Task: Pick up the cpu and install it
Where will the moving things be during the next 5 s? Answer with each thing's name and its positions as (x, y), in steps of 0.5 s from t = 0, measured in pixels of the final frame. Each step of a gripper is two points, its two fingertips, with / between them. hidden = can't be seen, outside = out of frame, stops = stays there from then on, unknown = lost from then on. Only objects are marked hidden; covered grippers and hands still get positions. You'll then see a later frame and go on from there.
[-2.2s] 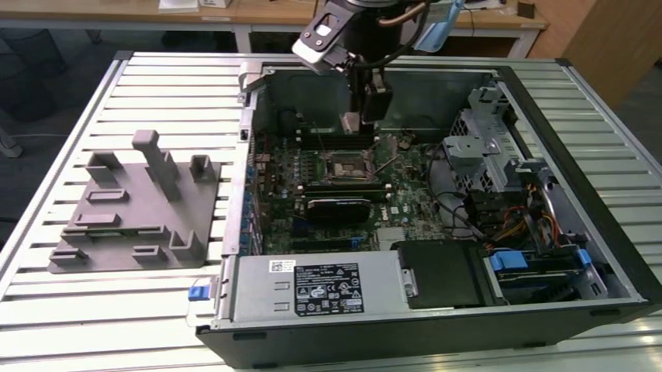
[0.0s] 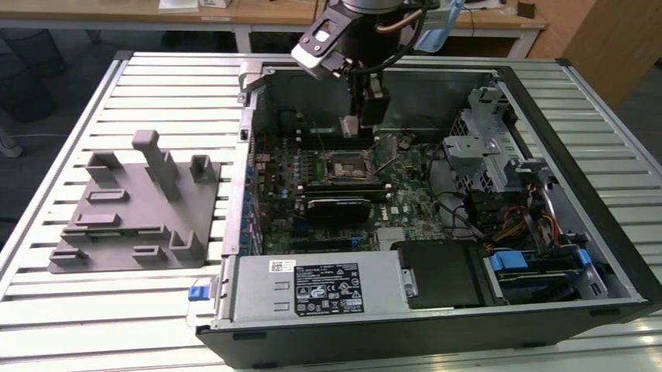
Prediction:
square silver CPU: (357, 125) (357, 126) (357, 127) (357, 127) (357, 128) (357, 130) (356, 132) (356, 134) (355, 136) stops
gripper: (363, 143)/(357, 124) (362, 144)/(357, 125) (362, 144)/(357, 125) (362, 145)/(357, 126) (362, 145)/(357, 126) (362, 146)/(357, 126) (362, 148)/(356, 129) (361, 152)/(356, 133) (361, 154)/(356, 135) stops

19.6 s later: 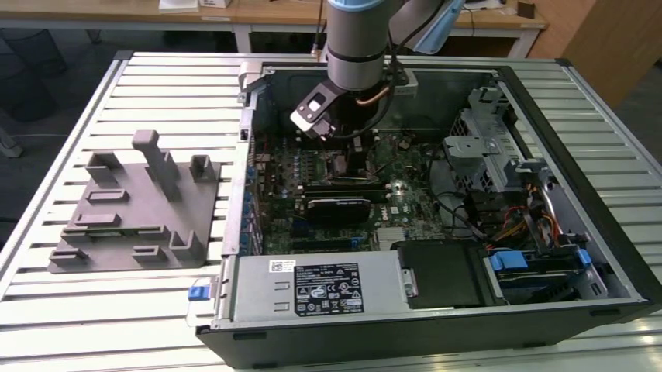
gripper: (351, 178)/(347, 161) (351, 179)/(347, 161) (350, 179)/(347, 162) (350, 179)/(347, 162) (351, 181)/(347, 160) (351, 180)/(347, 159) (351, 176)/(348, 156) (351, 174)/(348, 159) (350, 169)/(349, 161) (350, 165)/(350, 164) (350, 163)/(350, 163)

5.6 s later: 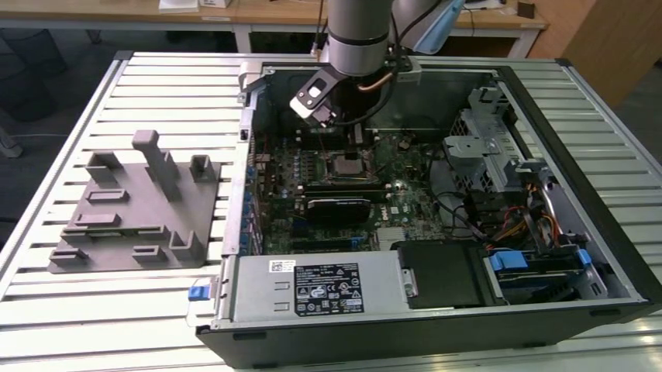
gripper: (350, 162)/(350, 162) (350, 162)/(350, 162) (350, 161)/(350, 161) (351, 159)/(351, 158) (351, 157)/(351, 157) (351, 154)/(351, 154) (352, 152)/(352, 152) (352, 151)/(352, 150) (352, 148)/(352, 148) (353, 146)/(353, 146) (353, 142)/(353, 142)

